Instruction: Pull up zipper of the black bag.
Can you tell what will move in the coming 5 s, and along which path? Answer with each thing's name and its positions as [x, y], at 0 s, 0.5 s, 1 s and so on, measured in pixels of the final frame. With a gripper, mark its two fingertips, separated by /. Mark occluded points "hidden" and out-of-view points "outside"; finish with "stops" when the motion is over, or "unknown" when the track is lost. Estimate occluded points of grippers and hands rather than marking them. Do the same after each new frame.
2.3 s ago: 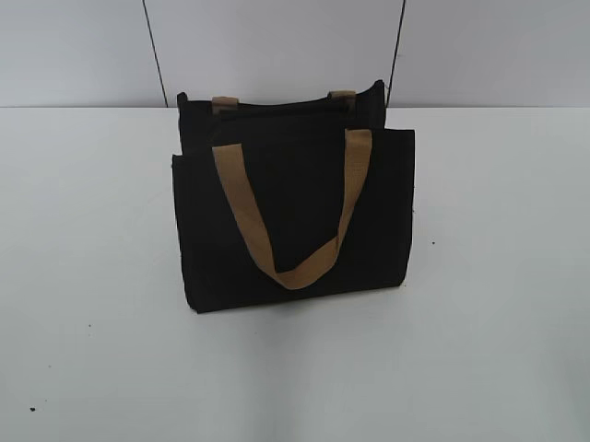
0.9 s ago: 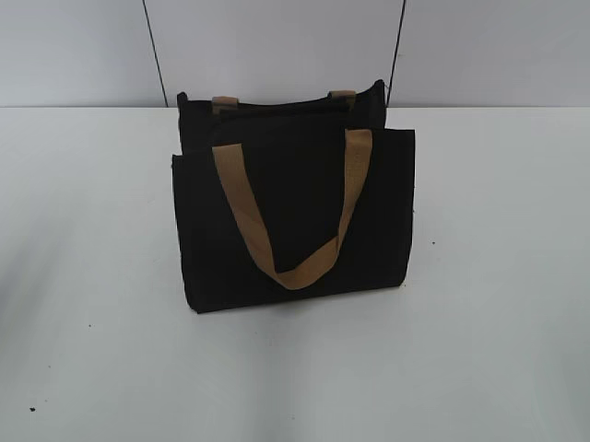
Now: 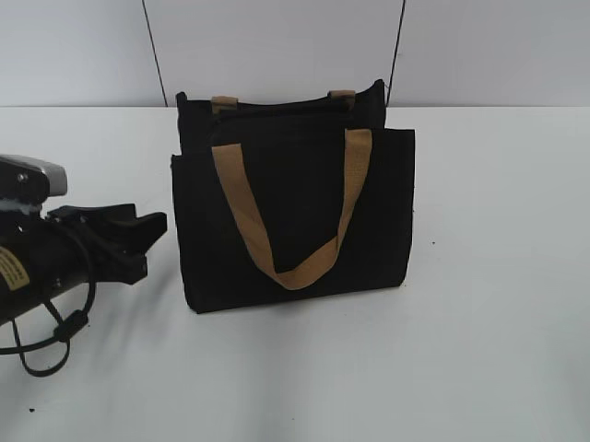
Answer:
metal zipper pull with ring: hidden hidden hidden hidden [156, 146] [155, 101] [191, 111] [195, 108] stops
robot's left gripper: [133, 208]/[161, 216] [182, 225]/[204, 238] [196, 213]/[215, 223] [218, 220]/[221, 222] [167, 180]/[170, 180] [117, 111]/[120, 113] [134, 67]/[137, 69] [140, 51]/[143, 53] stops
robot's right gripper: outside outside outside outside outside outside outside [545, 298]/[581, 251] [369, 111]/[403, 90] [230, 130]/[275, 103] [190, 151]/[235, 126]

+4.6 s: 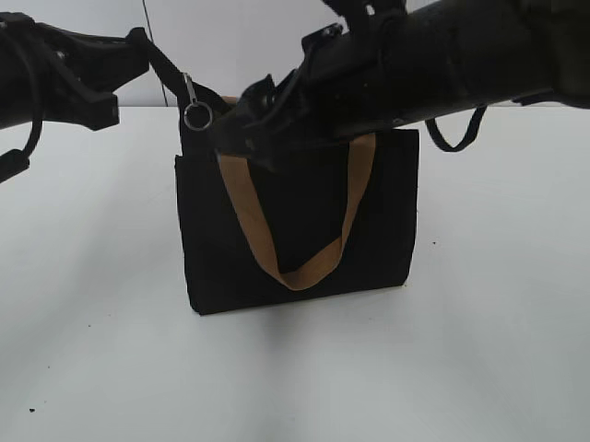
robot's left gripper: [139, 53]/[142, 55] [139, 54]/[141, 55] [139, 54]/[141, 55] [139, 54]/[141, 55] [139, 54]/[141, 55] [139, 54]/[141, 55] [138, 54]/[141, 56] [137, 57]/[140, 59] [143, 52]/[145, 54] [146, 56]/[149, 57] [146, 63]/[149, 65]
robot's right gripper: [217, 143]/[262, 115] [181, 143]/[224, 121] [165, 142]/[202, 123] [172, 130]/[207, 110] [172, 152]/[205, 128] [180, 153]/[212, 130] [179, 147]/[212, 125] [170, 159]/[203, 136] [173, 157]/[206, 135] [178, 145]/[208, 127] [187, 138]/[204, 127]

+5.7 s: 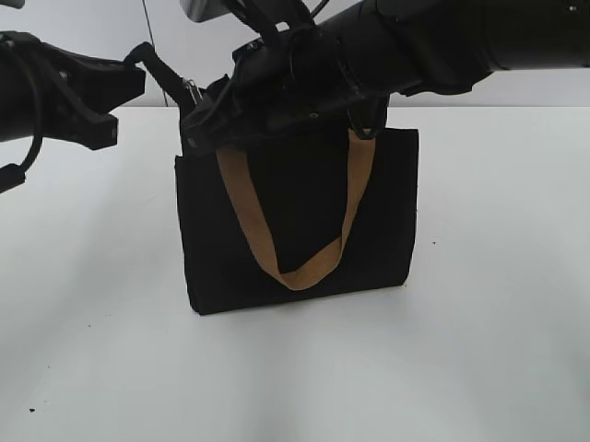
metal zipper pull with ring: [198, 103] [195, 114] [193, 95] [217, 86] [245, 95] [260, 104] [279, 107] [335, 92] [358, 101] [360, 117] [360, 117]
robot's left gripper: [136, 77]/[139, 79] [132, 82]/[135, 83] [120, 96]/[123, 97] [116, 102]/[118, 103] [116, 103]/[119, 104] [96, 121]/[99, 123] [77, 136]/[79, 138] [77, 136]/[80, 138] [86, 124]/[94, 127] [46, 149]/[103, 159] outside
robot's right gripper: [190, 136]/[201, 129] [196, 141]/[198, 140] [202, 116]/[203, 115] [238, 102]/[238, 102] [272, 111]/[272, 111] [277, 117]/[277, 117] [296, 118]/[296, 118] [370, 89]/[370, 89] [369, 88]/[371, 87] [350, 96]/[392, 90] [423, 134]/[472, 128]

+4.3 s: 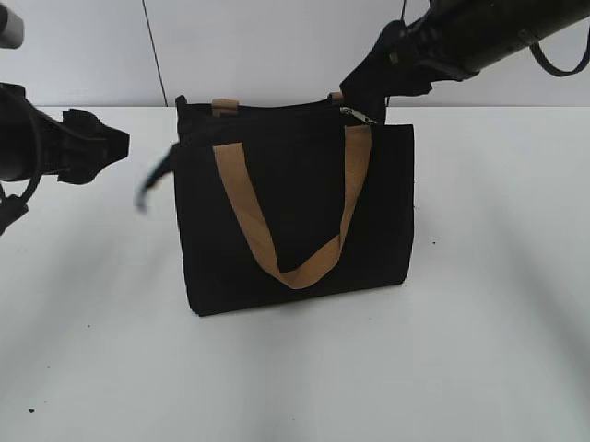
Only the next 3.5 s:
robot's left gripper: [72, 135]/[123, 144] outside/[23, 190] outside outside stops
robot's right gripper: [347, 101]/[380, 90] [391, 118]/[439, 113] [514, 276]/[561, 251] outside outside stops

